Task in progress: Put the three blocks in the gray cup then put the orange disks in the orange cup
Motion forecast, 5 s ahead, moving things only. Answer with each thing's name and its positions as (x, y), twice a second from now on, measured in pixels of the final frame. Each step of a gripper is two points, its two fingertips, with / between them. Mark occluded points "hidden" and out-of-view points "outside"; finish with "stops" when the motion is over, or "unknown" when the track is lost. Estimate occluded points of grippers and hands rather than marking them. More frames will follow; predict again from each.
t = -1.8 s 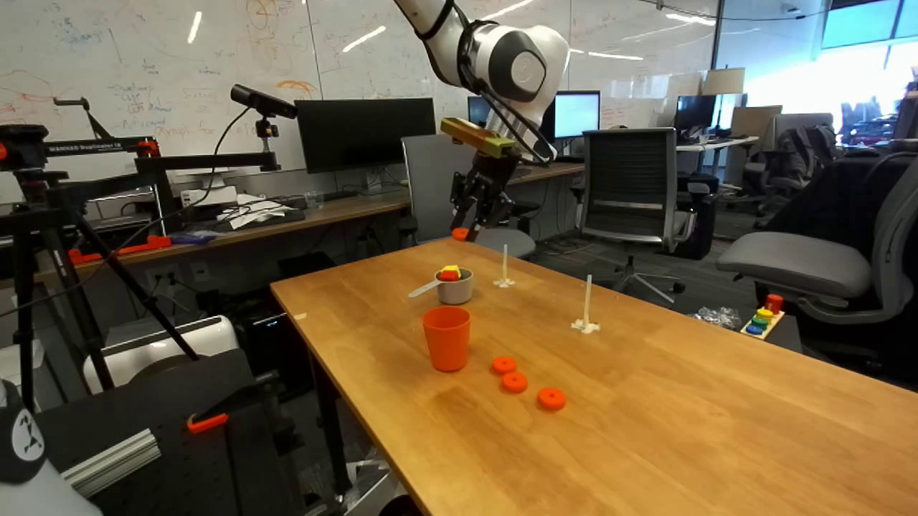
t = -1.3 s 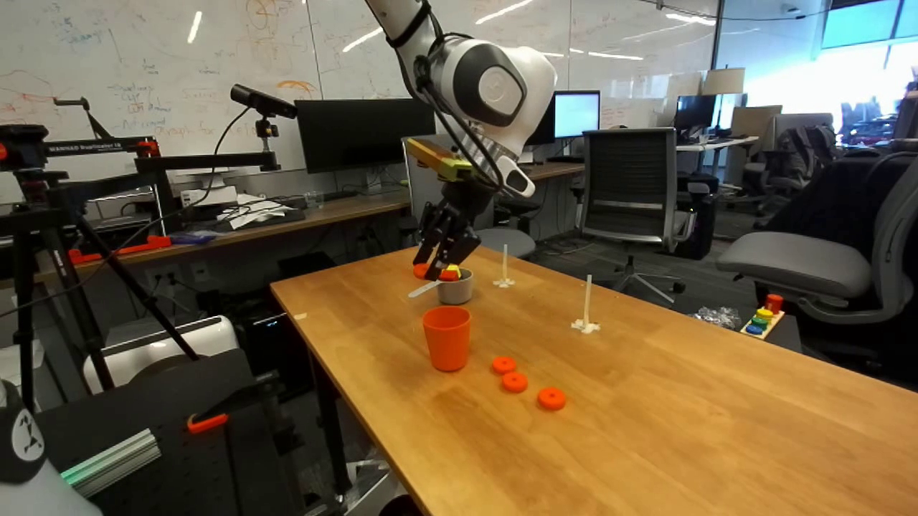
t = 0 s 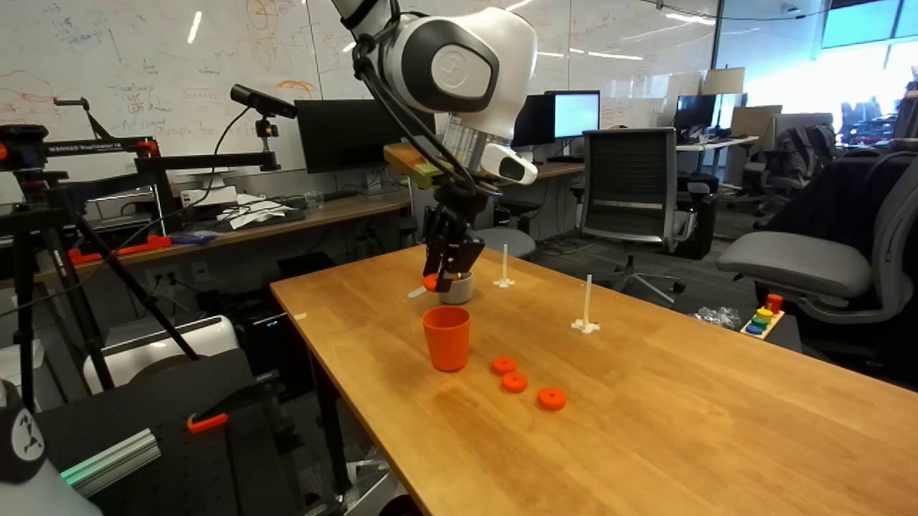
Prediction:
gripper: (442, 292)/(430, 279) (456, 303)/(437, 285) (471, 302)/(440, 275) (490, 308)/(459, 279) (515, 321)/(483, 289) (539, 329)/(507, 297) (530, 330)/(500, 300) (519, 347)/(490, 316) (515, 352)/(487, 319) (519, 357)/(490, 324) (518, 363)/(490, 329)

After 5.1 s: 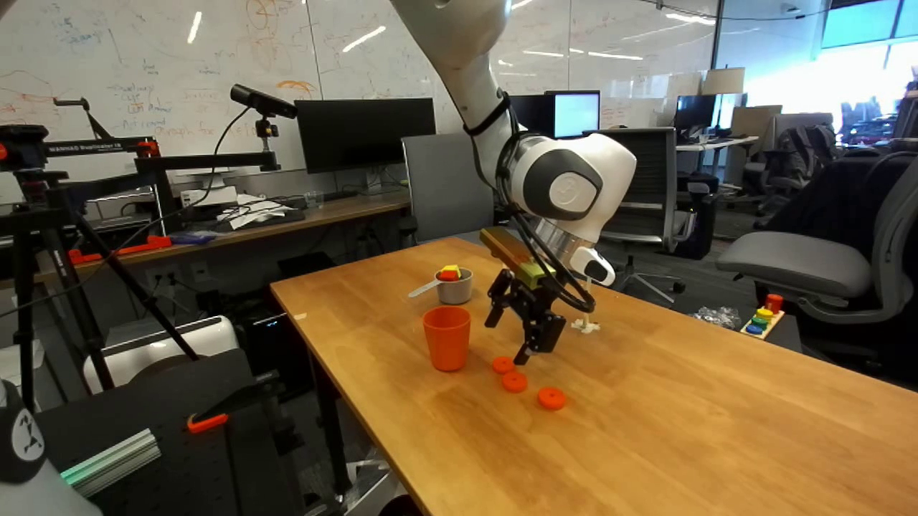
gripper: (518, 364)/(490, 329) (515, 371)/(487, 336) (507, 373)/(488, 347) (511, 376)/(491, 348) (513, 378)/(487, 340) (511, 373)/(487, 339) (517, 375)/(491, 345) (519, 370)/(492, 342) (518, 371)/(489, 343) (511, 371)/(494, 353) (512, 368)/(501, 353)

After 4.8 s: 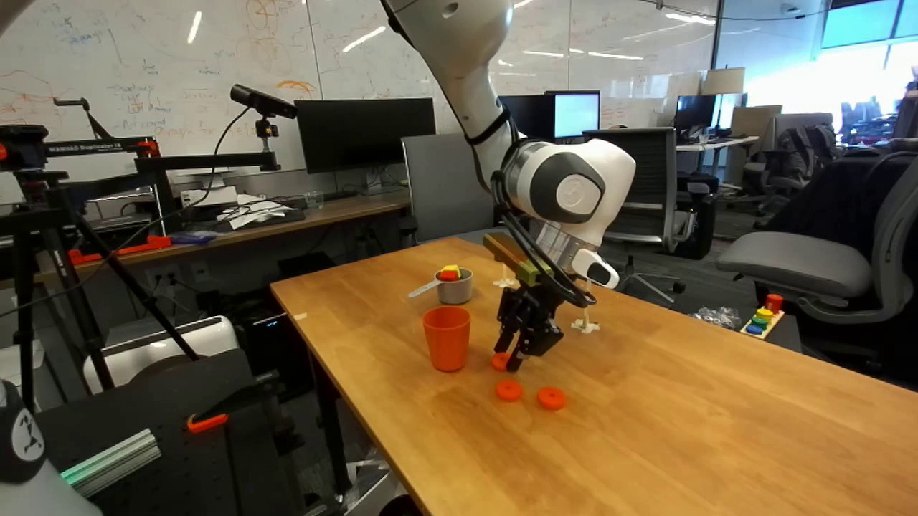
orange disk: (503, 361) (503, 328) (502, 294) (482, 274) (454, 270) (439, 286) hidden hidden hidden hidden hidden
gripper: (511, 369)/(500, 355) (511, 353)/(500, 339) (512, 303)/(500, 291) (495, 277)/(483, 266) (462, 274)/(450, 263) (444, 292)/(433, 279) (457, 308)/(444, 292) (474, 313)/(448, 280) (510, 306)/(480, 274) (553, 314)/(520, 282) (558, 332)/(525, 298)

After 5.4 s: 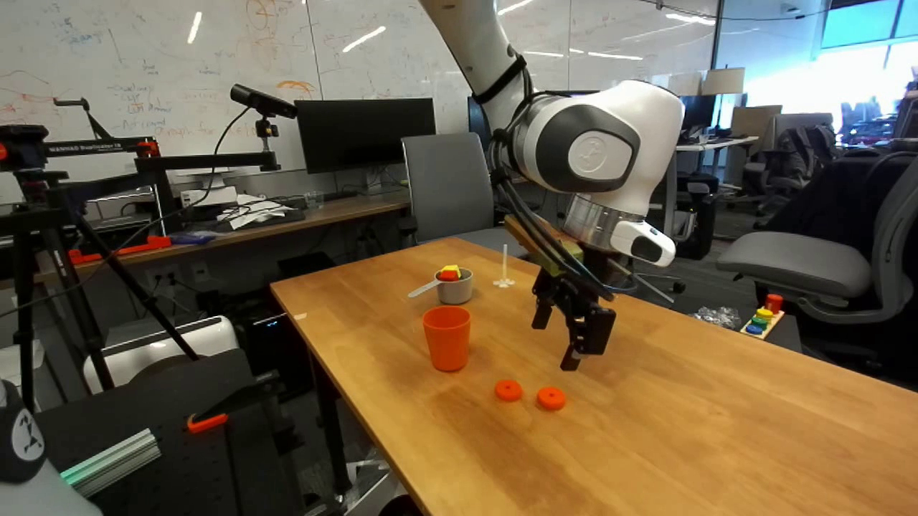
orange disk: (551, 398) (551, 398) (551, 398) (551, 398) (551, 398) (551, 398) (551, 398) (551, 398) (547, 387) (531, 346) (515, 304)
gripper: (567, 370)/(538, 331) (569, 386)/(549, 345) (559, 408)/(550, 363) (557, 421)/(552, 374) (555, 416)/(553, 382) (564, 425)/(565, 378) (561, 427)/(566, 385) (548, 417)/(552, 378) (548, 410)/(549, 391) (549, 405)/(550, 388) (534, 333)/(533, 318)

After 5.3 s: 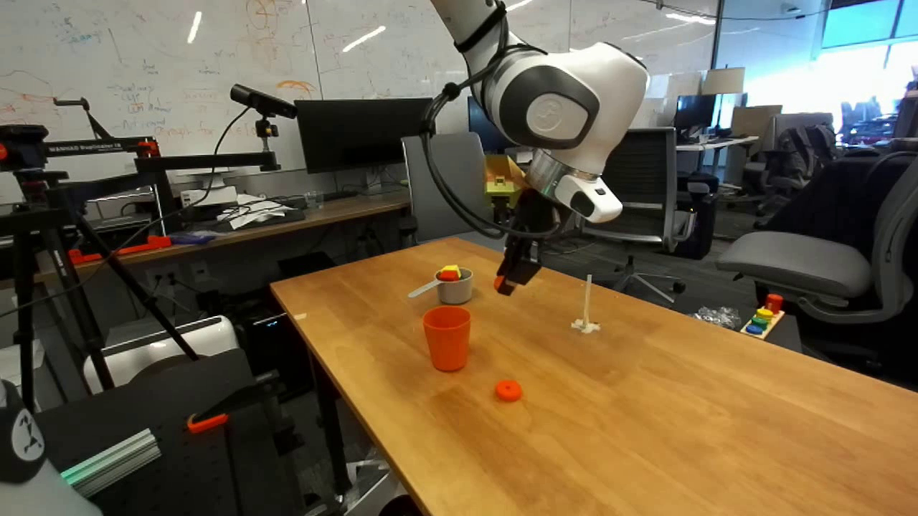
orange disk: (506, 282) (477, 282) (448, 281) hidden hidden hidden hidden hidden hidden hidden hidden
gripper: (504, 295)/(503, 280) (461, 275)/(459, 259) (444, 293)/(444, 277) (446, 313)/(447, 281) (488, 339)/(488, 298) (519, 378)/(519, 342) (523, 383)/(519, 351) (527, 406)/(523, 370) (529, 400)/(528, 364) (518, 394)/(521, 358) (505, 399)/(511, 363)

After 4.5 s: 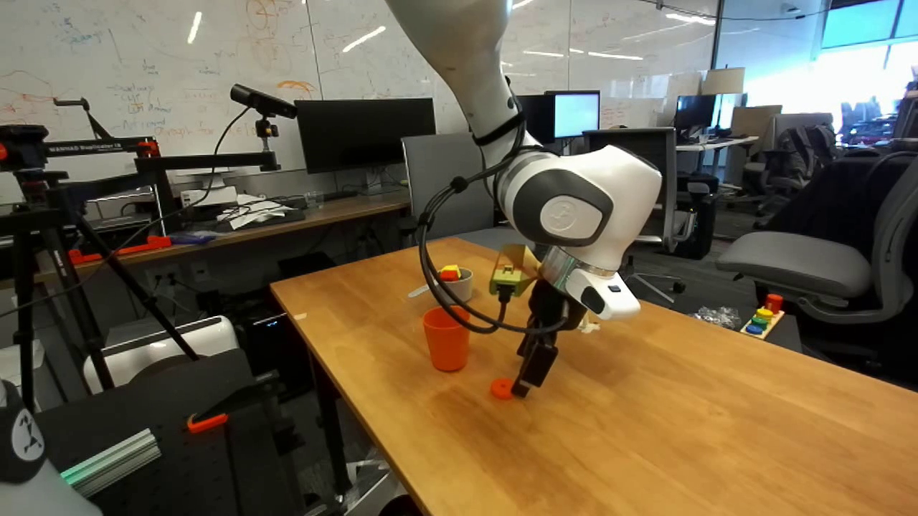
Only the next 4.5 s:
orange disk: (503, 388) (501, 387) (501, 387) (501, 387) (504, 387) (504, 316) (482, 296) (456, 290) hidden hidden
gripper: (518, 394)/(521, 359) (506, 398)/(512, 362) (491, 405)/(498, 369) (493, 407)/(499, 376) (501, 400)/(504, 383) (506, 334)/(506, 317) (470, 270)/(469, 255) (443, 289)/(444, 272) (441, 312)/(444, 282) (459, 304)/(459, 264)

